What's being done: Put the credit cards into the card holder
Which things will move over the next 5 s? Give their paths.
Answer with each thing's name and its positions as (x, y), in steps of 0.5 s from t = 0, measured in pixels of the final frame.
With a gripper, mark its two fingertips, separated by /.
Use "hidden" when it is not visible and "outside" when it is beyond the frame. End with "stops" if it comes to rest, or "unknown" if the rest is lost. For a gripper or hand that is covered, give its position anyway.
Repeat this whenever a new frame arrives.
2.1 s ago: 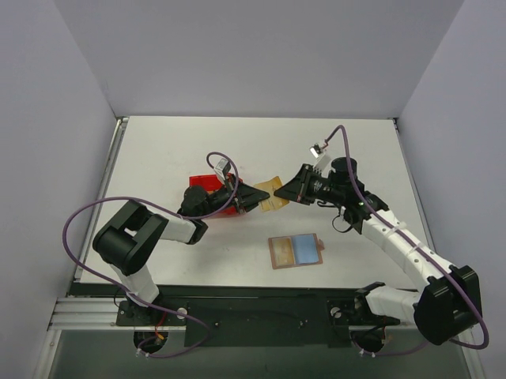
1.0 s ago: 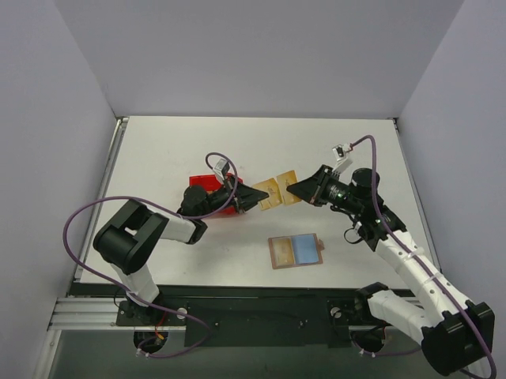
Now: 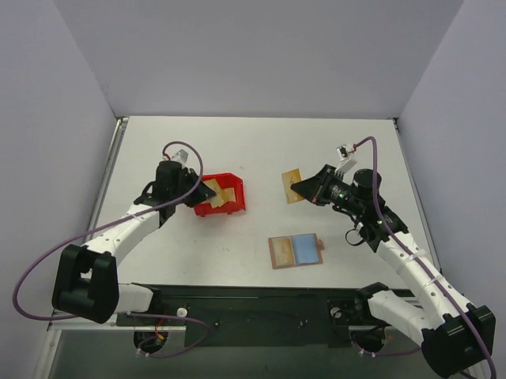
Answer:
gold credit card: (293, 186) (291, 188) (289, 189) (286, 178) (283, 173) (282, 175) (282, 177) (278, 177) (267, 176) (263, 174) (274, 179)
gold credit card with black stripe: (216, 193) (209, 197) (213, 203) (216, 205) stops
robot's left gripper: (214, 193)/(214, 193) (207, 198)/(207, 198) (200, 192)/(213, 186) (228, 172)/(239, 171) (258, 174)/(266, 174) (268, 174)/(274, 174) (277, 174)/(277, 174) (271, 170)/(271, 170) (261, 176)/(261, 176) (257, 175)/(257, 175) (270, 177)/(270, 177)
robot's right gripper: (292, 185)/(293, 185) (290, 187)/(291, 187) (289, 188)/(290, 188) (285, 177)/(285, 178) (283, 172)/(283, 173) (282, 175)/(282, 175) (280, 176)/(280, 178) (295, 175)/(301, 176) (301, 176)/(309, 178) (301, 176)/(309, 178) (296, 176)/(303, 179)

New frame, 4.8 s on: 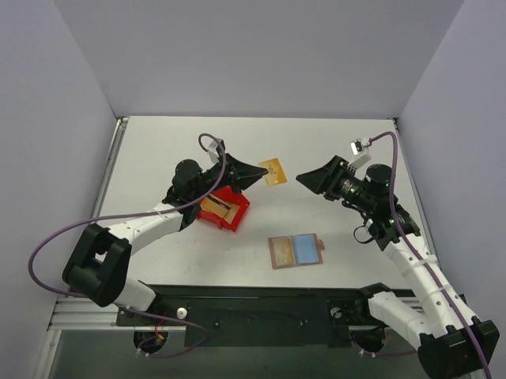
gold credit card: (273, 172) (277, 184) (282, 185) (287, 182) (287, 184) (288, 187) (297, 189) (313, 203) (322, 220) (321, 231) (320, 236)
robot's left gripper: (267, 171)/(267, 171) (271, 182)/(271, 182) (278, 183)/(278, 183) (283, 178)/(283, 178) (283, 180)/(283, 180) (284, 183)/(284, 183) (284, 183)/(283, 180) (275, 196)/(279, 195) (260, 219)/(260, 219) (268, 241)/(268, 241) (267, 246)/(267, 246)
robot's right gripper: (298, 176)/(306, 179) (293, 176)/(299, 179) (286, 176)/(289, 179) (279, 185)/(282, 186) (284, 182)/(289, 184) (286, 182)/(288, 183) (288, 184)/(289, 184) (315, 199)/(317, 200) (319, 218)/(322, 219) (311, 232)/(313, 232) (319, 238)/(321, 238)

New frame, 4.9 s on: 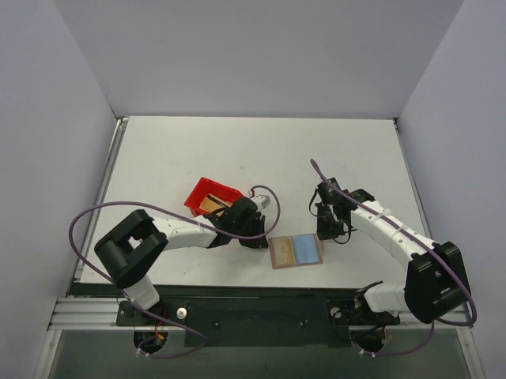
gold credit card: (320, 236) hidden hidden (311, 247) stops
robot's left gripper: (267, 245)/(267, 245) (268, 247)/(268, 247) (269, 248)/(269, 248) (265, 241)/(265, 241) (293, 235)/(293, 235) (296, 244)/(296, 244) (288, 248)/(288, 248) (288, 239)/(288, 239) (296, 245)/(296, 245) (294, 247)/(294, 247) (292, 248)/(292, 248)
robot's right gripper: (319, 238)/(322, 238) (315, 243)/(318, 243) (309, 243)/(311, 243) (305, 243)/(308, 242) stops

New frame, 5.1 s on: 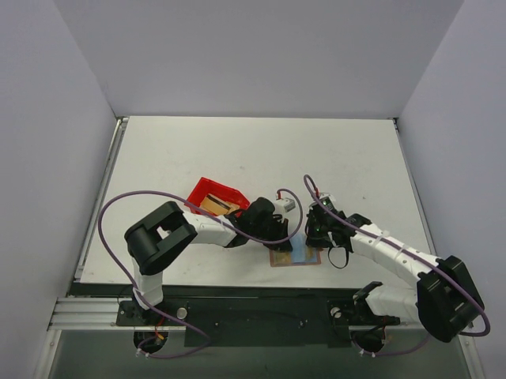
gold credit card: (311, 249) (313, 249) (312, 248) (310, 248) (307, 247) (304, 246) (299, 244) (290, 246) (297, 246) (302, 246) (309, 237)
robot's left gripper: (291, 249)/(291, 249) (291, 249)/(291, 249) (291, 249)/(291, 249) (291, 249)/(291, 249) (291, 249)/(291, 249) (289, 248)/(289, 248) (289, 238)/(289, 238) (271, 226)/(271, 226) (282, 237)/(282, 237) (280, 249)/(280, 249) (279, 248)/(279, 248)
robot's right gripper: (306, 243)/(308, 243) (313, 240)/(315, 240) (308, 241)/(310, 241) (306, 242)/(308, 242) (302, 242)/(304, 242) (299, 241)/(302, 241) (295, 240)/(297, 240) (285, 244)/(287, 244) (292, 243)/(294, 243) (298, 242)/(300, 242) (305, 233)/(307, 233)

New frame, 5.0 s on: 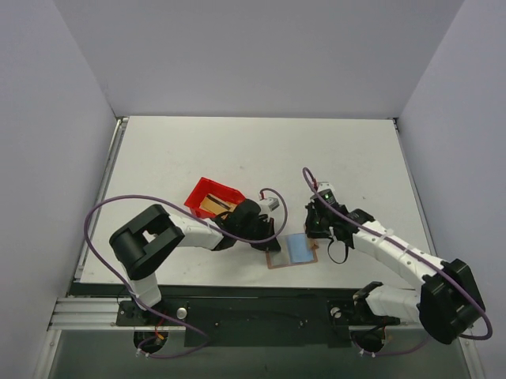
gold credit card: (310, 237) (312, 221) (297, 240) (292, 246) (290, 247) (288, 248) (287, 247) (286, 246) (285, 246) (285, 250) (283, 250)
robot's left gripper: (279, 248)/(279, 248) (272, 241)/(272, 241) (269, 246)/(269, 246) (268, 247)/(268, 247) (261, 246)/(261, 246) (256, 252)/(256, 252) (259, 252)/(259, 252) stops
robot's right gripper: (306, 231)/(308, 231) (311, 216)/(313, 216) (294, 236)/(296, 236) (288, 242)/(290, 242) (285, 243)/(287, 244) (285, 243)/(286, 244) (282, 244)/(284, 244) (280, 244)/(281, 244) (276, 245)/(277, 245) (279, 248)/(281, 249) (275, 248)/(279, 249)

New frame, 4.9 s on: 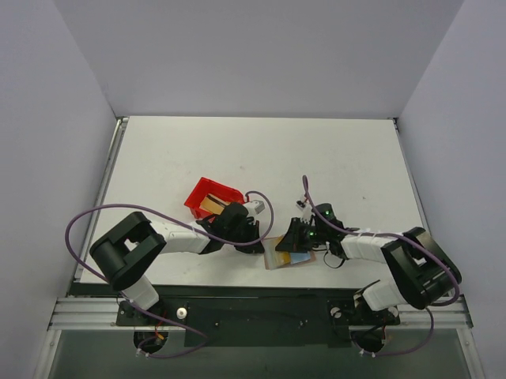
robot's right gripper: (275, 248)/(278, 249) (280, 245)/(291, 245) (290, 247)/(297, 246) (288, 247)/(295, 247) (280, 247)/(285, 247) (281, 247)/(287, 247) (295, 239)/(306, 239) (307, 238)/(320, 238) (312, 245)/(326, 244) (319, 245)/(322, 245) (309, 231)/(311, 231)

